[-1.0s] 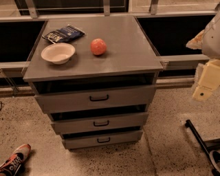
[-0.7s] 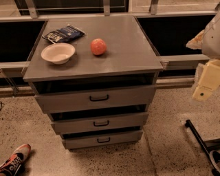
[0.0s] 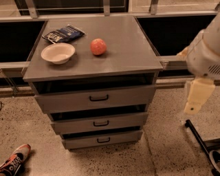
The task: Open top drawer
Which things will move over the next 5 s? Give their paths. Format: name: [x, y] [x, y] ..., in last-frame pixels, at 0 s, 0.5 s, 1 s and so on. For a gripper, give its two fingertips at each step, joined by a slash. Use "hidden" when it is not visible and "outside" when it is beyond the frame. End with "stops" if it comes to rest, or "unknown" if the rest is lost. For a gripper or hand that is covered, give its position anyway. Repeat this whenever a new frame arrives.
robot gripper: [177, 55]/[189, 114] [168, 71]/[180, 128] [156, 80]/[170, 135] [143, 86]/[158, 137] [135, 85]/[148, 132] [129, 82]/[141, 127] [126, 81]/[137, 124] [123, 80]/[134, 121] [122, 82]/[132, 121] [122, 85]/[131, 121] [123, 85]/[131, 121]

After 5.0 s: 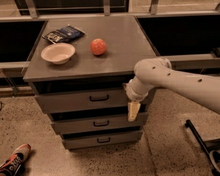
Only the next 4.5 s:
gray drawer with black handle: [96, 94] [96, 94] [96, 95] [97, 96] [97, 97] [97, 99] [97, 102] [97, 105] [97, 108] [98, 113]
robot gripper: [123, 85]/[131, 121] [124, 84]/[130, 117] [124, 86]/[130, 114] [123, 88]/[130, 113] [122, 90]/[130, 115] [121, 93]/[129, 115] [122, 98]/[131, 121] [123, 105]/[132, 129] [125, 109]/[134, 131] [129, 116]/[137, 136]

